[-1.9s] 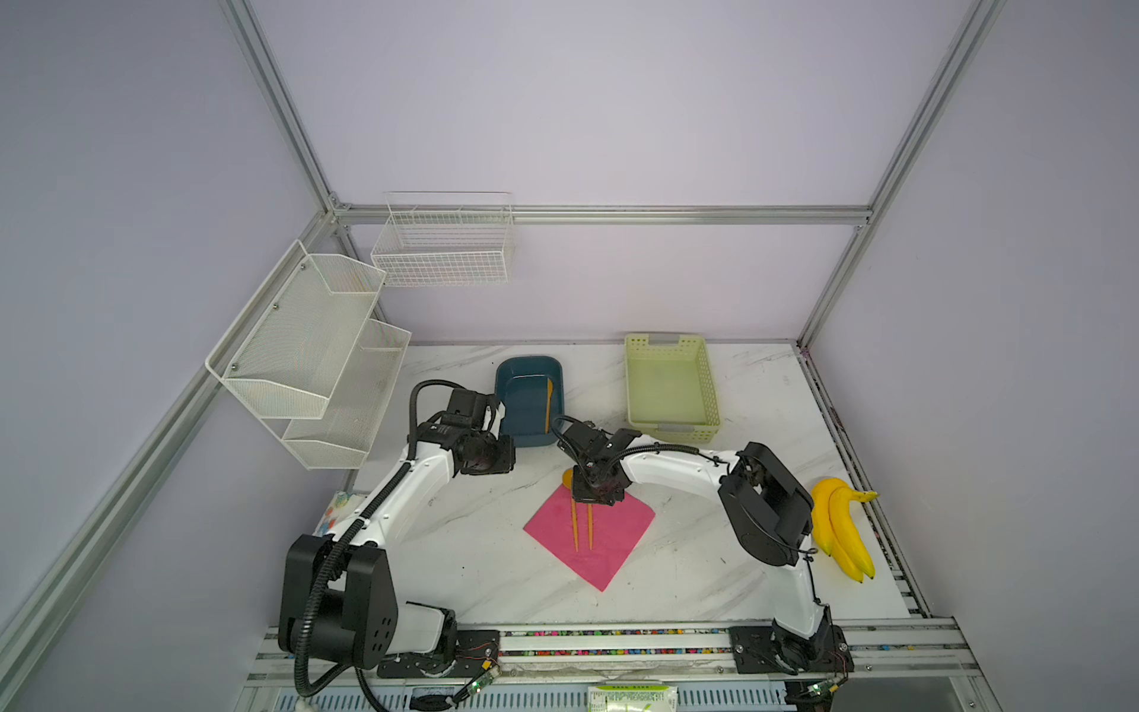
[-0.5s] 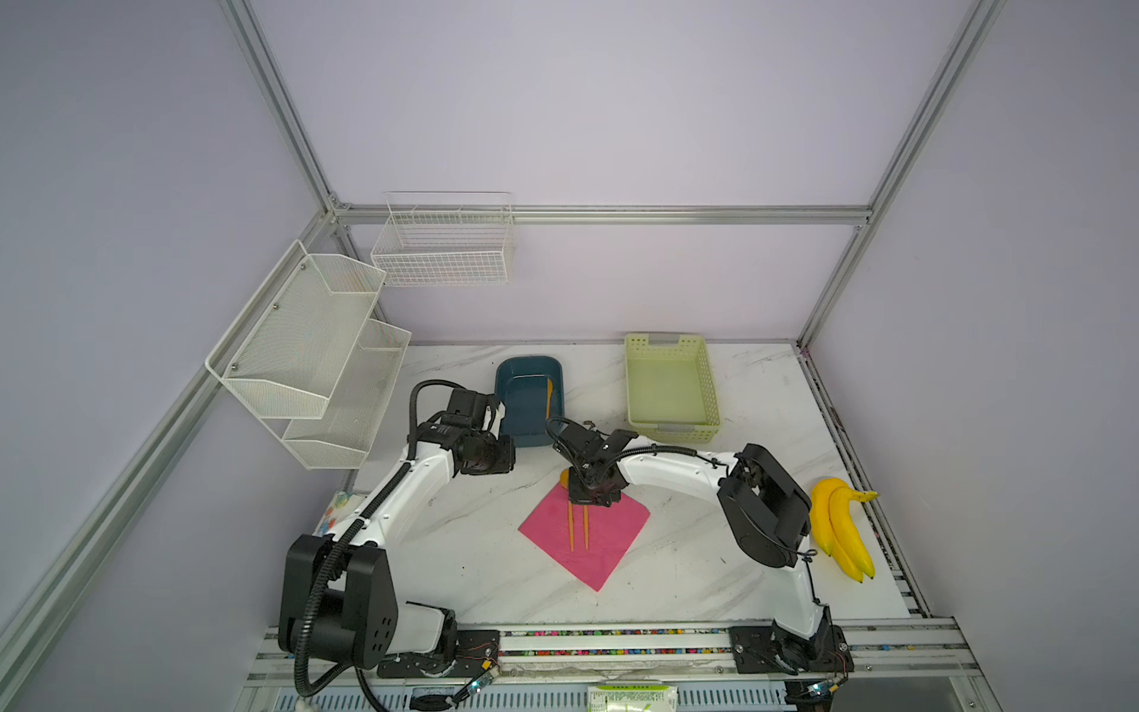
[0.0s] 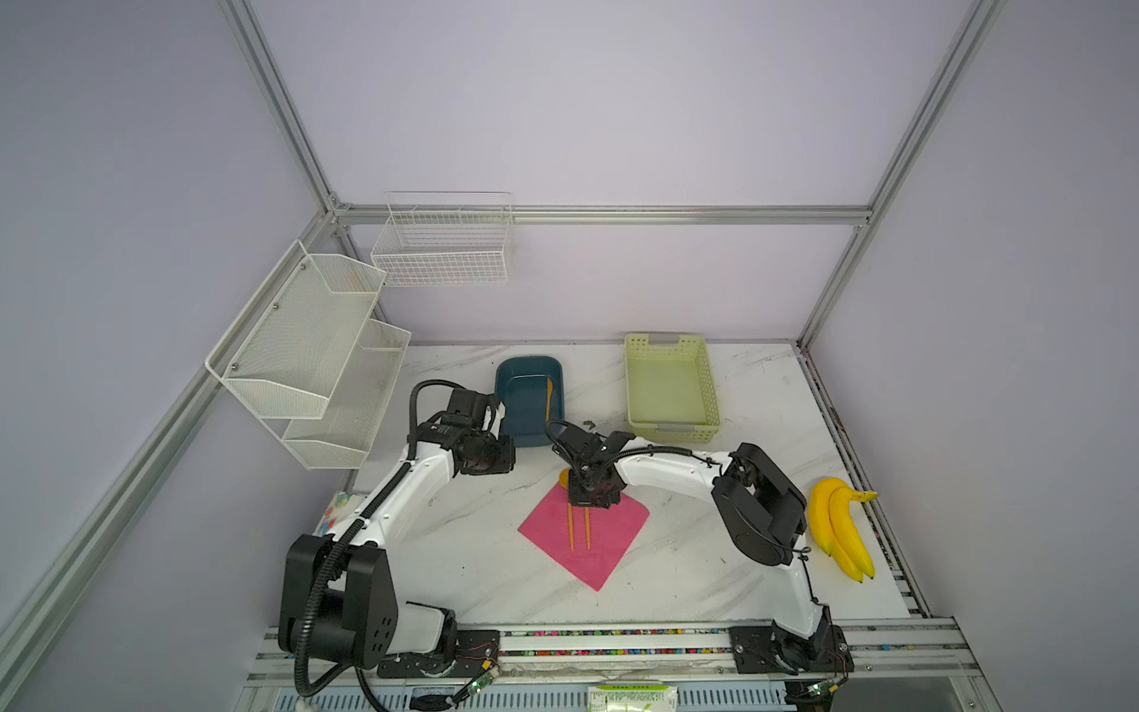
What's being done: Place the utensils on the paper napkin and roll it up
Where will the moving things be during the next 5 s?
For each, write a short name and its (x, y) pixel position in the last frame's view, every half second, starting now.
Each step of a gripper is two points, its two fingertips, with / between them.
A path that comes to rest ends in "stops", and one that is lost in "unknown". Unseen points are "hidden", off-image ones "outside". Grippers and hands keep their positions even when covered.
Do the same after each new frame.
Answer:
robot's left gripper: (508, 461)/(515, 460) (508, 461)/(515, 460) (508, 461)/(515, 460) (508, 461)/(515, 460) (508, 461)/(515, 460) (508, 461)/(515, 460) (508, 461)/(515, 460) (507, 460)/(515, 460) (513, 426)/(521, 425) (540, 404)/(549, 403) (546, 408)/(555, 408)
robot's right gripper: (583, 500)/(588, 500) (583, 499)/(587, 499) (582, 500)/(587, 500) (582, 500)/(586, 500) (579, 500)/(584, 500) (578, 500)/(585, 501) (576, 499)/(588, 500) (573, 484)/(585, 484) (606, 435)/(618, 437) (631, 433)/(642, 435) (650, 430)/(662, 433)

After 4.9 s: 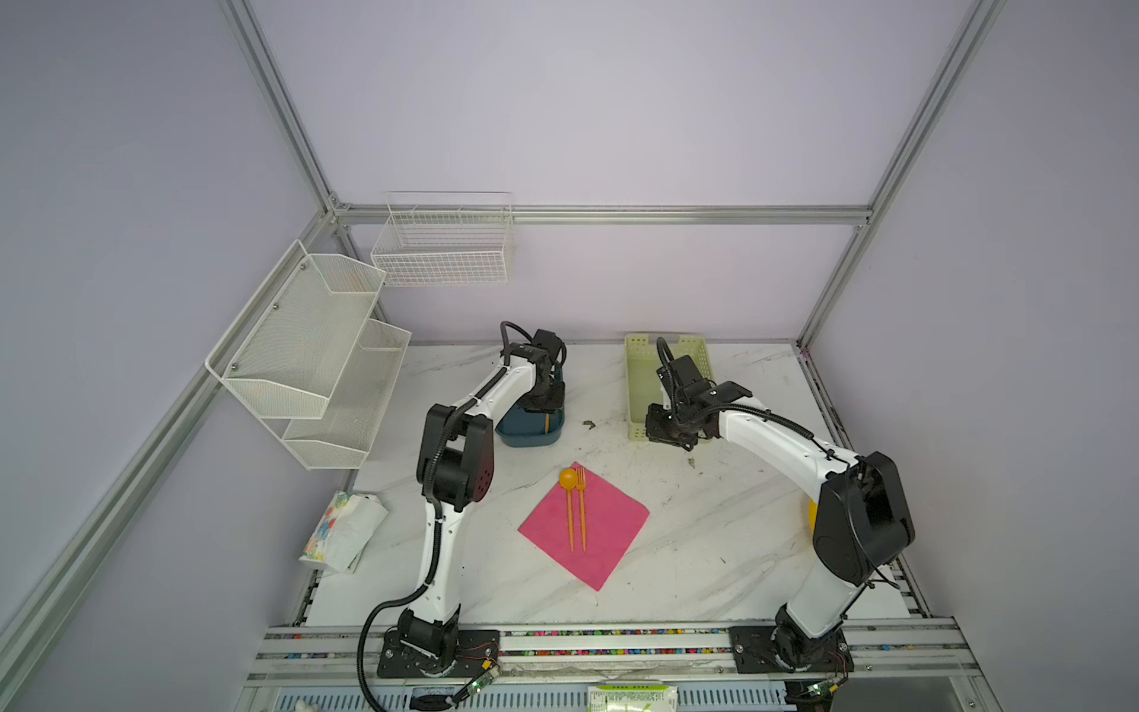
orange plastic knife: (548, 406) (548, 406) (548, 406) (546, 406) (546, 400) (549, 368) (567, 346) (593, 329) (596, 324) (596, 329) (598, 339)
robot's left gripper: (544, 410)/(554, 410) (547, 413)/(556, 414) (546, 414)/(553, 414) (546, 414)/(548, 414) (547, 400)/(548, 400) (545, 378)/(545, 378) (570, 349)/(571, 349) (589, 344)/(589, 344) (592, 341)/(592, 341) (592, 344)/(593, 344) (587, 351)/(591, 353)
robot's right gripper: (648, 432)/(659, 434) (655, 427)/(666, 430) (656, 427)/(667, 430) (657, 428)/(668, 431) (658, 425)/(669, 427) (646, 414)/(655, 417) (620, 370)/(626, 372) (613, 318)/(617, 318) (602, 321)/(601, 320) (587, 331)/(586, 331) (590, 332)/(590, 332)

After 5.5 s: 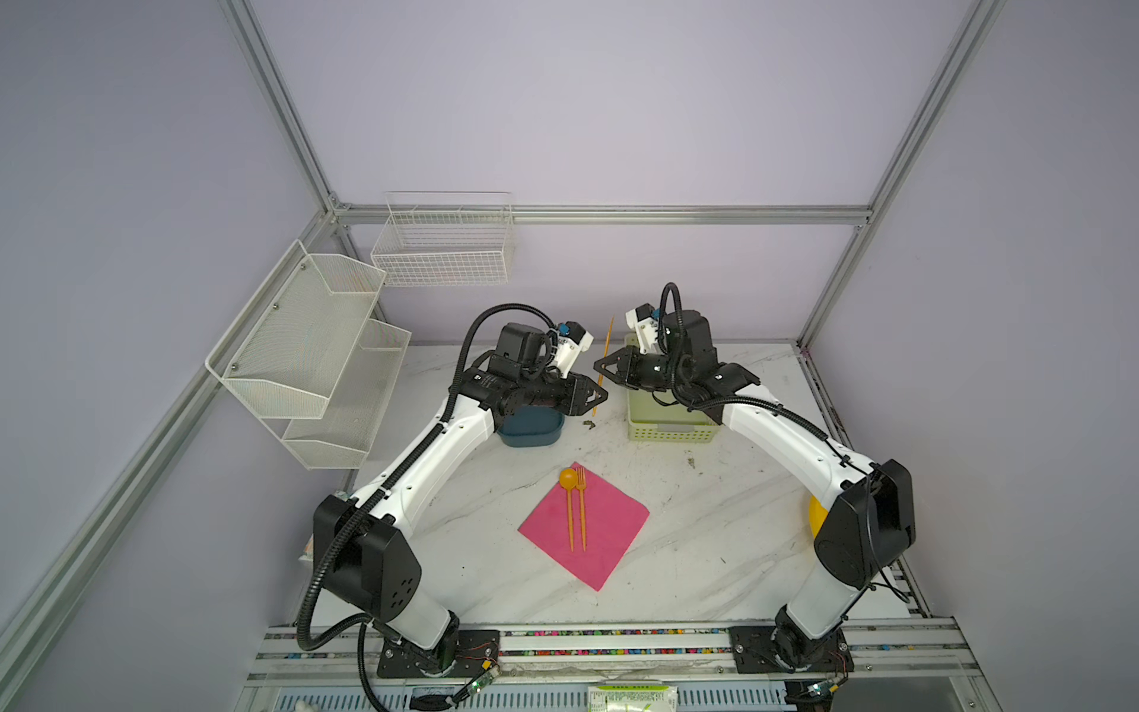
orange plastic knife: (603, 363) (605, 374) (608, 375) (618, 370) (625, 363) (625, 363) (625, 363) (622, 369) (618, 383) (638, 438) (641, 445)
robot's left gripper: (595, 391)/(607, 395) (601, 406)/(607, 407) (604, 409)/(605, 409) (616, 401)/(617, 401) (622, 398)/(623, 398) (623, 398)/(624, 398) (623, 398)/(624, 399) (623, 398)/(624, 399) (618, 398)/(625, 400) (588, 383)/(598, 386) (558, 385)/(568, 388)
robot's right gripper: (595, 366)/(597, 366) (597, 376)/(600, 377) (598, 377)/(602, 378) (613, 376)/(621, 381) (626, 363)/(632, 367) (620, 367)/(624, 370) (619, 368)/(623, 371) (619, 365)/(622, 367) (624, 365)/(624, 365) (624, 386)/(624, 387) (628, 417)/(635, 417)

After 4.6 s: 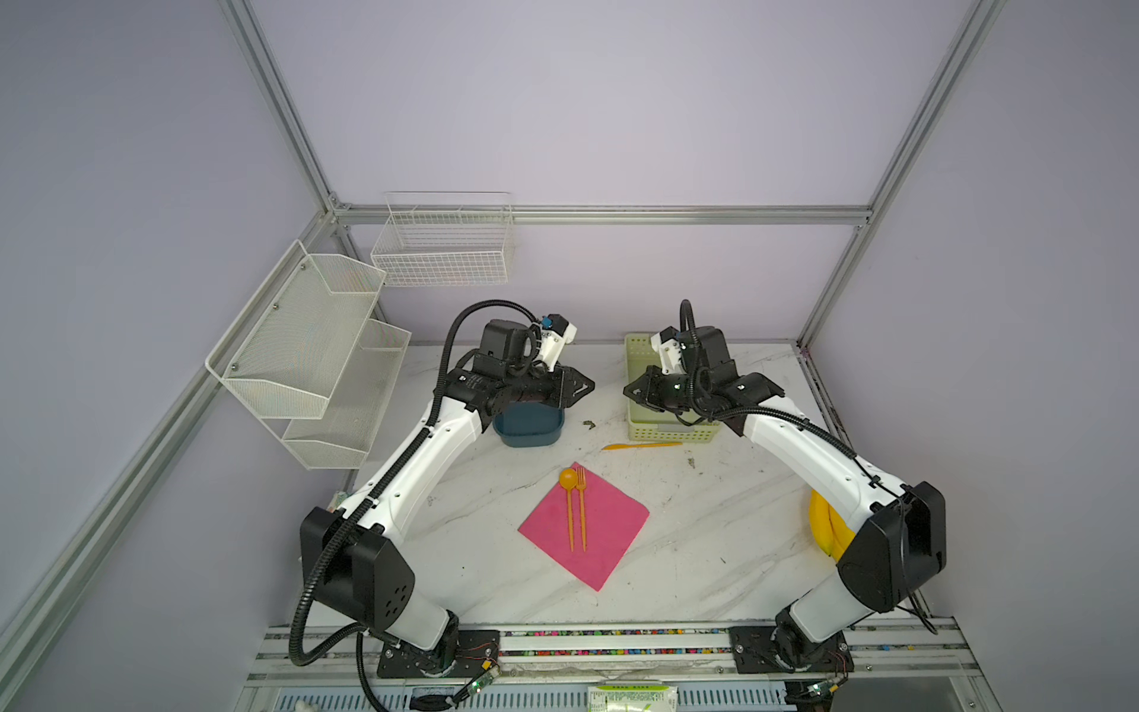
orange plastic knife: (641, 445) (641, 445) (641, 445) (641, 445) (641, 450) (643, 462) (643, 472) (637, 456) (617, 410) (608, 384) (607, 371)
robot's left gripper: (585, 383)/(595, 386) (554, 386)/(564, 388) (541, 399)/(551, 402) (538, 402)/(549, 405) (538, 401)/(548, 404) (538, 401)/(548, 404) (538, 402)/(548, 404) (538, 402)/(548, 405) (554, 399)/(564, 402) (566, 365)/(573, 374) (596, 375)/(599, 387)
robot's right gripper: (625, 390)/(626, 391) (628, 421)/(636, 419) (632, 459)/(636, 451) (638, 452)/(642, 439) (638, 454)/(641, 446) (641, 469)/(644, 465) (651, 484)/(657, 477) (655, 479)/(657, 477) (626, 437)/(628, 436) (608, 387)/(609, 385) (608, 388)/(609, 386)

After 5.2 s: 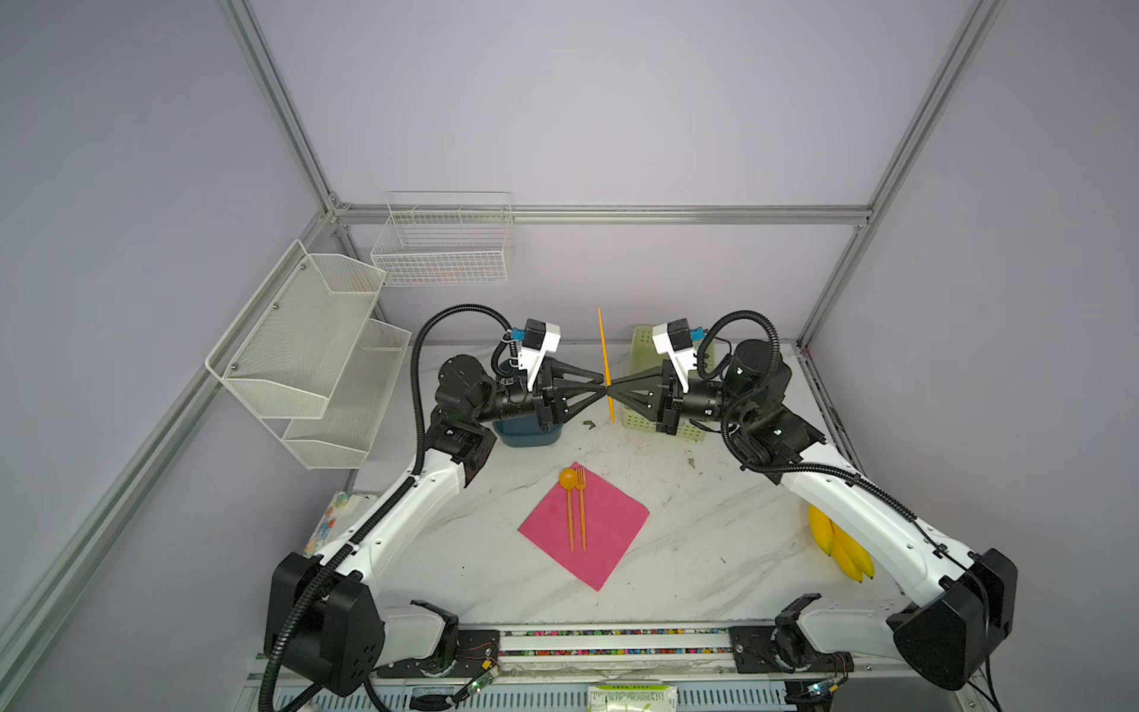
orange plastic knife: (607, 365) (608, 368) (609, 371) (608, 375) (606, 377) (605, 376) (607, 376) (604, 374) (611, 408) (607, 459) (598, 500)
robot's left gripper: (603, 380)/(605, 391) (605, 382)/(607, 394) (605, 378)/(608, 395) (608, 377)/(610, 397) (613, 380)/(613, 389) (615, 383)/(615, 390) (615, 386)/(615, 387) (612, 383)/(613, 384) (617, 413)/(618, 413) (612, 467)/(613, 467) (598, 505)/(600, 505)
robot's right gripper: (609, 391)/(609, 388) (609, 394)/(609, 392) (611, 396)/(611, 393) (610, 397)/(611, 394) (609, 404)/(609, 402) (609, 402)/(609, 400) (609, 401)/(610, 399) (635, 399)/(637, 390) (662, 377)/(667, 373) (679, 373)/(686, 371) (681, 372)/(687, 370)

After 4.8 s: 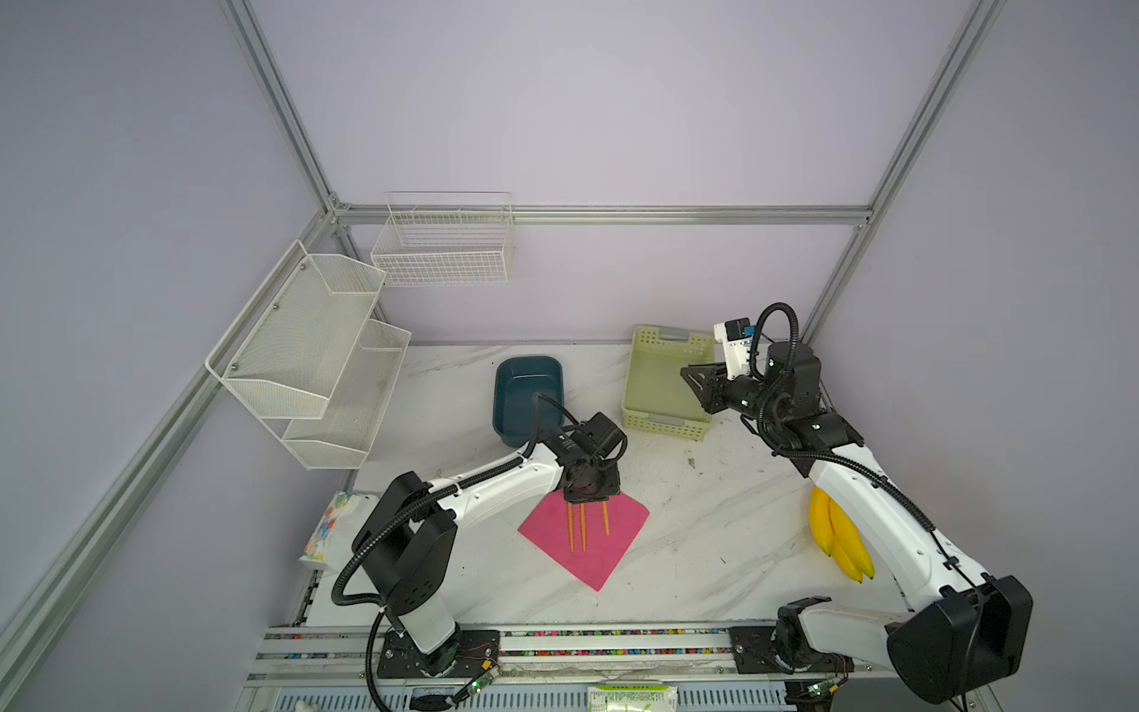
orange plastic knife: (603, 491) (591, 513) stops
robot's left gripper: (605, 492)/(607, 492) (592, 517)/(593, 517) (593, 516)/(594, 516) (595, 511)/(597, 511) (592, 513)/(594, 512) (593, 508)/(597, 508) (593, 510)/(597, 510) (591, 510)/(598, 510) (592, 488)/(600, 488) (556, 464)/(558, 464) (551, 503)/(551, 502)
robot's right gripper: (681, 372)/(687, 370) (680, 372)/(686, 370) (679, 373)/(685, 371) (679, 373)/(685, 371) (679, 373)/(685, 371) (679, 373)/(685, 371) (679, 373)/(685, 371) (679, 373)/(685, 371) (681, 373)/(687, 372) (627, 428)/(629, 428) (598, 489)/(599, 489)

